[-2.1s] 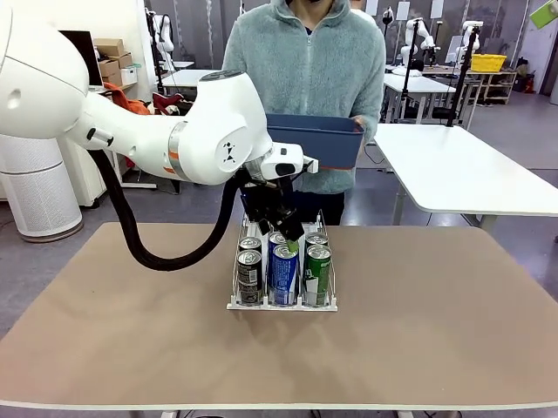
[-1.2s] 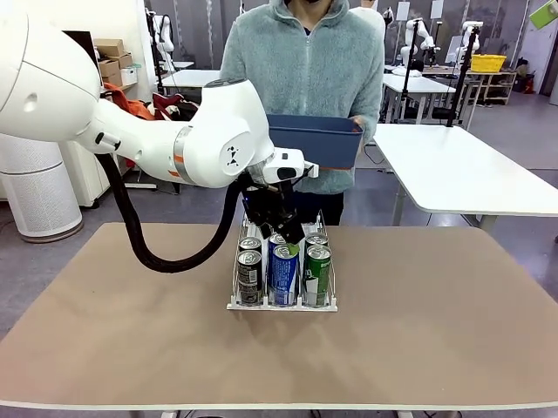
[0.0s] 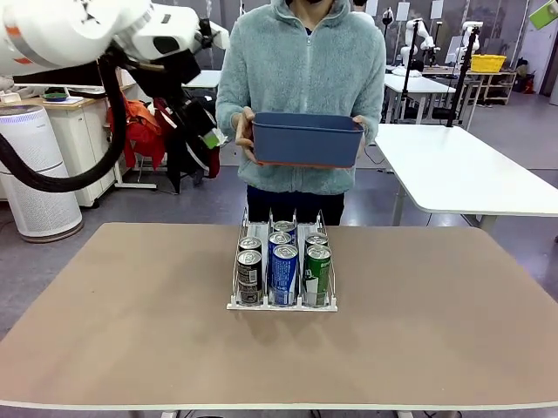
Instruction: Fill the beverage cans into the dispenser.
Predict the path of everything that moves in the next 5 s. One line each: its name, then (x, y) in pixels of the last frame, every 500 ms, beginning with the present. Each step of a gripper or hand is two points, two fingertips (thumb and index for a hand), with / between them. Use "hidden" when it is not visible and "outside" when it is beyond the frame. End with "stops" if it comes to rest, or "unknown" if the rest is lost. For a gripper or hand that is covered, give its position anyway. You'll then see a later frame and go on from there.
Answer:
green Chilsung Cider can: hidden hidden hidden hidden (325, 71) (375, 30) (418, 50) (413, 65) (408, 80) (403, 93) (401, 99)
blue plastic bin: (308, 140) (306, 133) (306, 136) (306, 134) (304, 134) (291, 134) (275, 133) (274, 133) (273, 134) (272, 136) (267, 139)
hand on the left: (253, 118)/(254, 145) (262, 120)/(253, 145) (263, 120)/(253, 145) (263, 119)/(254, 145) (261, 118)/(252, 145) (248, 117)/(237, 143) (233, 114)/(220, 140) (232, 116)/(219, 142) (231, 118)/(219, 144) (229, 121)/(218, 147) (224, 124)/(212, 150)
hand on the right: (353, 119)/(363, 139) (354, 103)/(395, 132) (305, 118)/(301, 123) (316, 96)/(303, 103) (331, 70)/(314, 76) (363, 38)/(366, 34) (392, 56)/(416, 62) (390, 68)/(412, 79) (388, 80)/(408, 95) (387, 91)/(405, 109) (384, 96)/(403, 114)
robot's left gripper: (214, 144)/(194, 124) (203, 141)/(182, 122) (202, 134)/(180, 114) (189, 80)/(170, 60) (179, 40)/(161, 21) (179, 41)/(161, 21) (188, 44)/(171, 25) (199, 50)/(185, 33) stops

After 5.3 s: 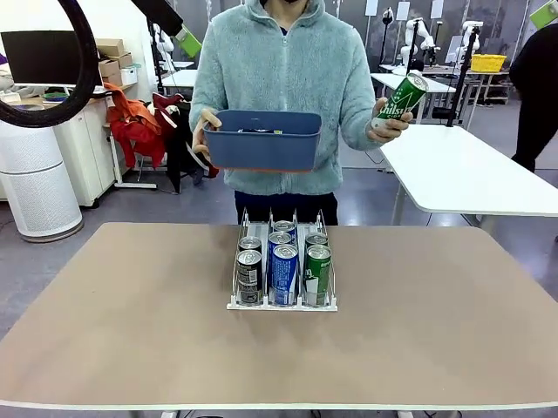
blue plastic bin: (263, 141) (269, 142) (276, 139) (277, 138) (277, 138) (277, 138) (278, 138) stops
hand on the left: (221, 125)/(209, 152) (228, 126)/(214, 152) (234, 124)/(221, 152) (235, 124)/(223, 151) (235, 124)/(222, 151) (235, 123)/(223, 150) (236, 123)/(224, 149) stops
hand on the right: (382, 99)/(402, 117) (385, 99)/(405, 118) (390, 99)/(408, 118) (390, 100)/(409, 120) stops
robot's right gripper: (545, 17)/(535, 21) (545, 17)/(535, 21) (545, 17)/(535, 21) (545, 17)/(535, 21) (512, 47)/(503, 51) (478, 64)/(469, 70) (443, 75)/(430, 84) (438, 77)/(425, 87) (434, 85)/(422, 94) (428, 88)/(417, 96) (417, 97)/(407, 104)

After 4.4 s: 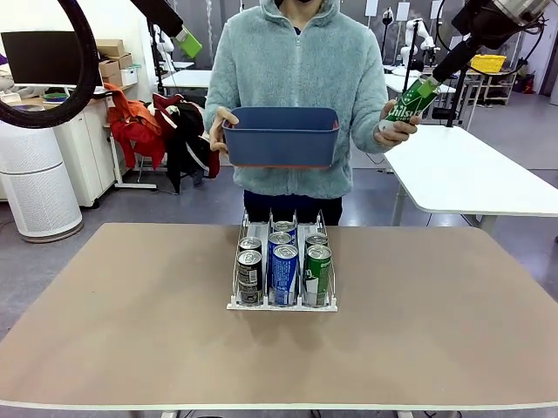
hand on the right: (393, 101)/(411, 120) (394, 101)/(412, 121) (395, 102)/(413, 122) (396, 102)/(414, 122) (396, 104)/(414, 123) (395, 105)/(414, 124) (394, 106)/(413, 124) (393, 104)/(412, 122) (393, 104)/(412, 122) (393, 104)/(412, 122) (396, 108)/(430, 126)
robot's right gripper: (430, 88)/(418, 96) (419, 96)/(408, 103) (417, 99)/(407, 106) (417, 99)/(407, 105) (423, 100)/(412, 108) (417, 105)/(411, 110) stops

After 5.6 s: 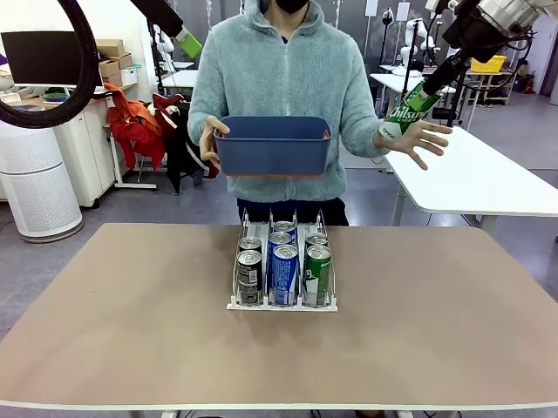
green Chilsung Cider can: (409, 111) (409, 113) (409, 113) (418, 120) (436, 160) (423, 217) (415, 228) (406, 240) (386, 251) (365, 263) (353, 272)
blue plastic bin: (273, 146) (279, 139) (284, 137) (287, 134) (286, 136) (291, 137) (292, 137) (293, 137) (296, 136) stops
hand on the left: (228, 132)/(219, 159) (235, 124)/(225, 152) (241, 121)/(231, 146) (244, 118)/(234, 144) (244, 120)/(234, 145) (248, 121)/(238, 147) (250, 121)/(239, 147) (251, 121)/(240, 146) (253, 121)/(243, 146) stops
hand on the right: (400, 114)/(452, 131) (359, 120)/(367, 142) (331, 116)/(341, 142) (333, 112)/(343, 139) (333, 115)/(344, 141) (337, 116)/(347, 142) (338, 116)/(348, 142) (338, 117)/(348, 142) (340, 116)/(350, 141) (342, 116)/(353, 140) (344, 115)/(355, 140)
robot's right gripper: (416, 106)/(410, 109) (416, 106)/(410, 109) (416, 106)/(410, 109) (428, 111)/(418, 114) (446, 151)/(433, 154) (431, 211)/(419, 216) (423, 223)/(414, 228) (422, 228)/(411, 232) (396, 246)/(378, 250) (374, 260)/(355, 267) (363, 264)/(345, 273)

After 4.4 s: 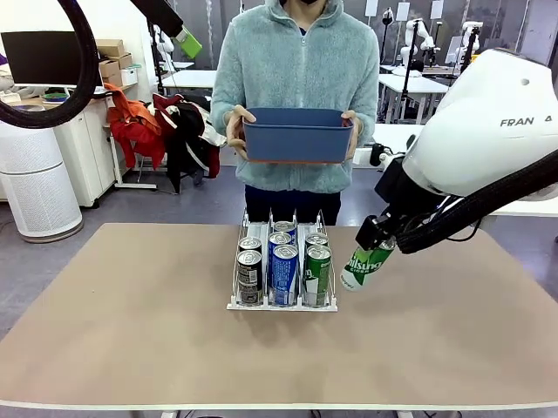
green Chilsung Cider can: (368, 261) (354, 270) (350, 281) (341, 279) (330, 275) (327, 270) (324, 266) (322, 268) (320, 276) stops
green soda can: (317, 275) (317, 275) (317, 275) (317, 275) (316, 273) (314, 267) (312, 261) stops
green soda can: (316, 260) (316, 260) (316, 260) (316, 260) (316, 259) (315, 254) (314, 249) stops
robot's right gripper: (377, 256)/(357, 263) (363, 264)/(345, 272) (360, 273)/(342, 282) (351, 274)/(333, 281) (340, 267)/(321, 272) (341, 263)/(323, 269) (334, 257)/(317, 262) (331, 261)/(315, 269) (332, 262)/(311, 273) (335, 259)/(310, 273) (335, 255)/(311, 269)

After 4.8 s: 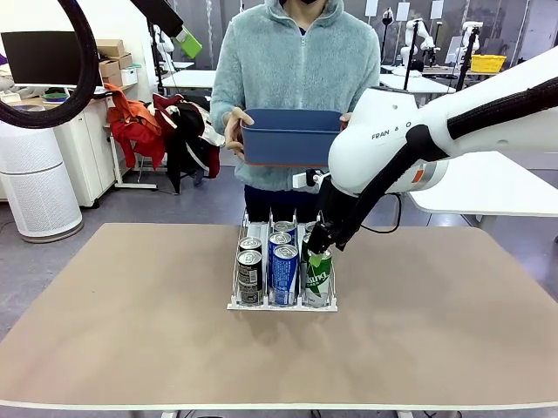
robot's right gripper: (335, 254)/(311, 268) (335, 256)/(311, 270) (335, 251)/(310, 265) (352, 200)/(328, 211) (378, 151)/(360, 155) (396, 87)/(378, 91) (394, 89)/(376, 93) (427, 45)/(407, 48) (450, 16)/(427, 19) (449, 16)/(426, 19) (437, 23)/(416, 22)

